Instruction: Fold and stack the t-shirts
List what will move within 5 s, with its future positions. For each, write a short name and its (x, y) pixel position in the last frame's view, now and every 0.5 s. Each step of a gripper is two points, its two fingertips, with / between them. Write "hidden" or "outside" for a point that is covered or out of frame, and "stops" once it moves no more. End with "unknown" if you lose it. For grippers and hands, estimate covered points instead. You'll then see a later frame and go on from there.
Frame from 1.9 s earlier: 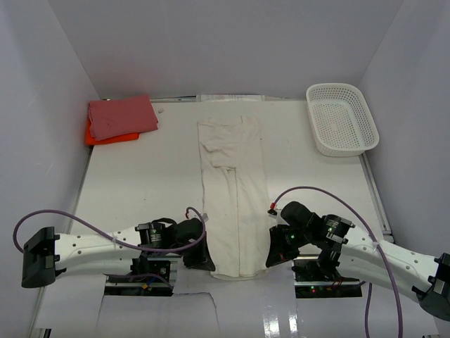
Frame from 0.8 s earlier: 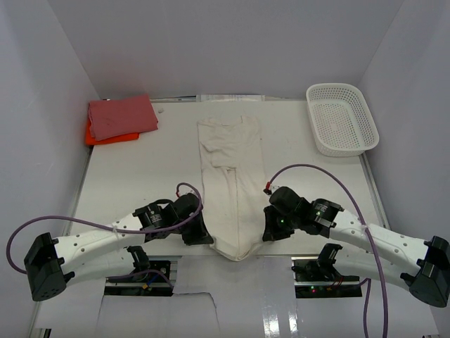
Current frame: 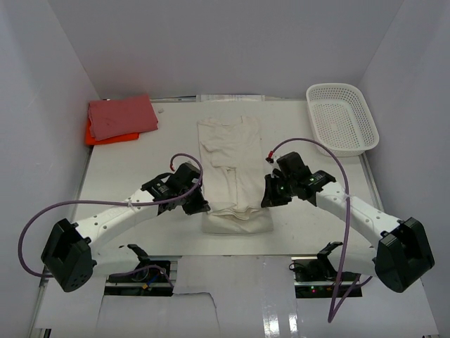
white t-shirt: (233, 177) (233, 173) (233, 170) stops
robot's left gripper: (208, 208)/(208, 208) (210, 193)/(210, 193) (209, 177)/(209, 177) (206, 174)/(206, 174) (208, 171)/(208, 171) (196, 162)/(213, 151) (201, 167)/(216, 159) (194, 195)/(210, 187) (192, 216)/(207, 205) (197, 215)/(210, 202) (203, 218)/(216, 205)
robot's right gripper: (262, 205)/(262, 205) (258, 185)/(258, 185) (261, 174)/(261, 174) (259, 167)/(259, 167) (259, 165)/(259, 165) (260, 154)/(265, 155) (253, 160)/(257, 160) (258, 200)/(266, 200) (261, 211)/(270, 213) (261, 207)/(268, 209) (267, 207)/(267, 207)

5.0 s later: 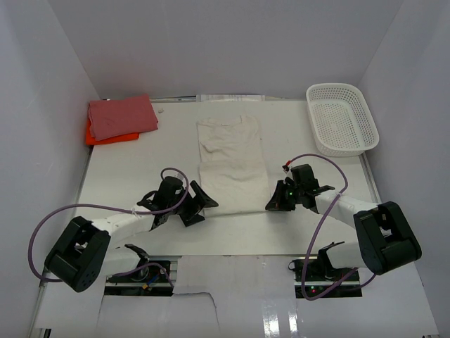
white t-shirt: (233, 167) (233, 166) (233, 166) (233, 166) (233, 166) (233, 166) (233, 171) (233, 176) (233, 177) (231, 173) (230, 169)
robot's left gripper: (204, 218)/(217, 205) (209, 221)/(221, 208) (204, 222)/(216, 208) (210, 219)/(216, 212) (202, 219)/(209, 211) (206, 214)/(210, 209) (207, 213)/(207, 212) (205, 216)/(206, 215) (201, 226)/(202, 226) (204, 221)/(204, 221) (202, 194)/(202, 194)
robot's right gripper: (267, 207)/(267, 207) (265, 203)/(265, 203) (265, 203)/(265, 203) (266, 202)/(266, 202) (266, 202)/(266, 202) (266, 202)/(266, 202) (266, 202)/(266, 202) (266, 214)/(266, 214) (266, 222)/(266, 222) (267, 212)/(267, 212) (262, 196)/(262, 196)

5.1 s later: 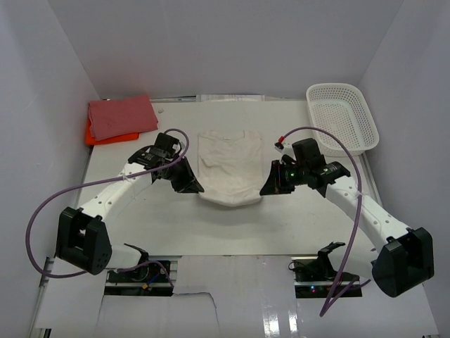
white t-shirt: (230, 168) (229, 163) (228, 159) (228, 157) (228, 156) (228, 155) stops
robot's left gripper: (203, 191)/(203, 191) (199, 177)/(199, 177) (196, 162)/(196, 162) (196, 152)/(197, 152) (198, 145)/(198, 145) (202, 136)/(202, 136) (203, 129)/(203, 129) (202, 130)/(205, 125) (202, 117)/(208, 109) (214, 118)/(217, 113) (217, 132)/(220, 129)
robot's right gripper: (261, 193)/(261, 193) (259, 174)/(259, 174) (259, 167)/(259, 167) (259, 159)/(259, 159) (259, 153)/(259, 153) (259, 148)/(259, 148) (258, 139)/(258, 139) (259, 138)/(259, 138) (261, 125)/(272, 129) (252, 131)/(252, 131) (251, 140)/(251, 140)

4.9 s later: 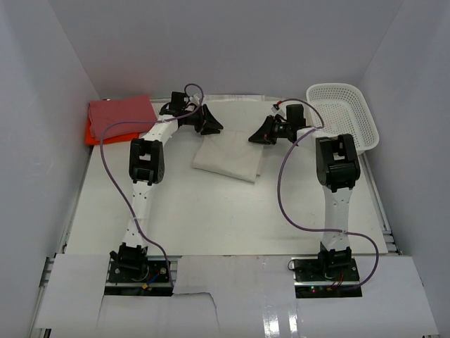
white t-shirt: (229, 153) (228, 150) (228, 150) (228, 150) (226, 154) (224, 162) (223, 166) (223, 167) stops
robot's left gripper: (219, 131)/(222, 127) (214, 119)/(219, 115) (214, 90)/(221, 86) (212, 117)/(219, 113) (214, 125)/(220, 122) (216, 122)/(223, 118) (208, 118)/(215, 113) (192, 116)/(200, 110) (208, 164)/(215, 159) (209, 185)/(217, 178) (183, 175)/(192, 166)
robot's right gripper: (249, 139)/(249, 139) (253, 144)/(253, 144) (244, 137)/(244, 137) (216, 155)/(216, 155) (215, 157)/(215, 157) (213, 166)/(213, 166) (212, 178)/(212, 178) (219, 170)/(219, 170) (236, 183)/(236, 183) (242, 185)/(242, 185) (247, 183)/(247, 183)

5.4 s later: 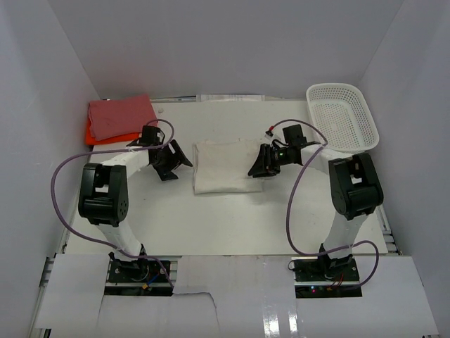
white t-shirt: (228, 166) (228, 166) (229, 166) (229, 161) (219, 150) (184, 131) (153, 117) (132, 114) (126, 114) stops
robot's left gripper: (179, 176)/(192, 165) (188, 174)/(202, 164) (197, 168)/(210, 161) (203, 161)/(203, 161) (197, 144)/(197, 144) (161, 113)/(161, 113) (136, 103)/(136, 103) (106, 100)/(106, 100) (99, 105)/(99, 105) (86, 112)/(95, 100) (110, 94)/(125, 84)
robot's right gripper: (248, 174)/(252, 175) (252, 161)/(258, 162) (255, 170)/(261, 171) (257, 170)/(263, 171) (258, 173)/(264, 174) (258, 175)/(264, 175) (259, 177)/(264, 178) (258, 181)/(264, 182) (255, 184)/(261, 185) (254, 187)/(260, 187) (252, 189)/(258, 189)

